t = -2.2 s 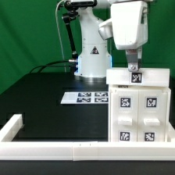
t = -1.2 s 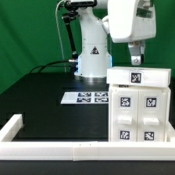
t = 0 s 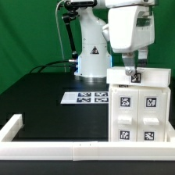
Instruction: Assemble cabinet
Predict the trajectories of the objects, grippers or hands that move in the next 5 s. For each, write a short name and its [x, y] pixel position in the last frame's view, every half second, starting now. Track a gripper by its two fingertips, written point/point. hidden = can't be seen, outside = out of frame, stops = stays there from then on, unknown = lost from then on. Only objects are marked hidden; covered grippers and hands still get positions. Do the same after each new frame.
white cabinet body with doors: [139, 116] [139, 116] [139, 117] [139, 117] [140, 118] [140, 118] [139, 117] [139, 116] [137, 115] [135, 115] [135, 115]
gripper: [132, 73]/[142, 67] [129, 79]/[138, 73] [129, 78]/[137, 73] [125, 78]/[144, 74] [124, 78]/[150, 75] [124, 78]/[152, 75] [129, 76]/[154, 74] [135, 76]/[153, 74] [140, 76]/[149, 75] [143, 76]/[146, 76] [141, 63]/[148, 59]

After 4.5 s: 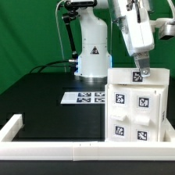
white cabinet top: [138, 76] [138, 76] [138, 76] [138, 76] [138, 76] [138, 76] [138, 76] [138, 76] [138, 76] [136, 75] [134, 76]
white cabinet body with doors: [135, 115] [135, 115] [135, 115] [135, 115] [135, 115] [135, 115] [135, 115] [135, 115] [135, 115] [133, 113] [132, 113]
gripper: [143, 76]/[146, 76] [141, 63]/[148, 59] [140, 61]/[158, 56] [134, 59]/[172, 51] [129, 60]/[170, 53] [135, 61]/[164, 58] [139, 63]/[155, 59] [146, 73]/[139, 65] [139, 79]/[132, 70] [137, 78]/[133, 71] [127, 78]/[136, 72]

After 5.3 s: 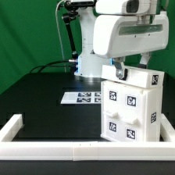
white cabinet top: [133, 76] [135, 76] [137, 76] [138, 76] [144, 75] [149, 75] [152, 75] [151, 76] stops
white cabinet body with doors: [132, 113] [132, 112] [134, 112] [138, 112] [143, 113] [148, 114] [150, 114] stops
gripper: [125, 77]/[139, 73] [122, 76]/[144, 73] [122, 74]/[148, 74] [125, 74]/[152, 74] [133, 74]/[157, 76] [140, 73]/[159, 77] [150, 72]/[160, 77] [153, 70]/[163, 76] [153, 58]/[165, 60] [148, 57]/outside [143, 59]/outside

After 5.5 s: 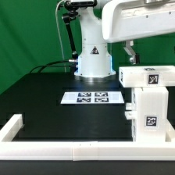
gripper: [139, 62]/outside [142, 62]/[165, 57] [149, 65]/[154, 61] [159, 63]/[147, 61] [155, 69]/[143, 65] [153, 75]/[142, 70] [152, 78]/[144, 73] [147, 78]/[146, 73] [140, 77]/[153, 74] [138, 76]/[161, 75] [137, 76]/[162, 75]

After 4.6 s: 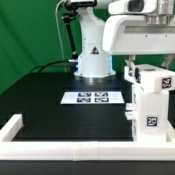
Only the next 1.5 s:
white cabinet top: [151, 77] [152, 78] [144, 78] [144, 78]
white cabinet body with doors: [150, 115] [150, 115] [144, 114] [142, 114]
gripper: [138, 76]/[161, 75] [137, 75]/[163, 75] [133, 74]/[160, 76] [132, 73]/[158, 76]

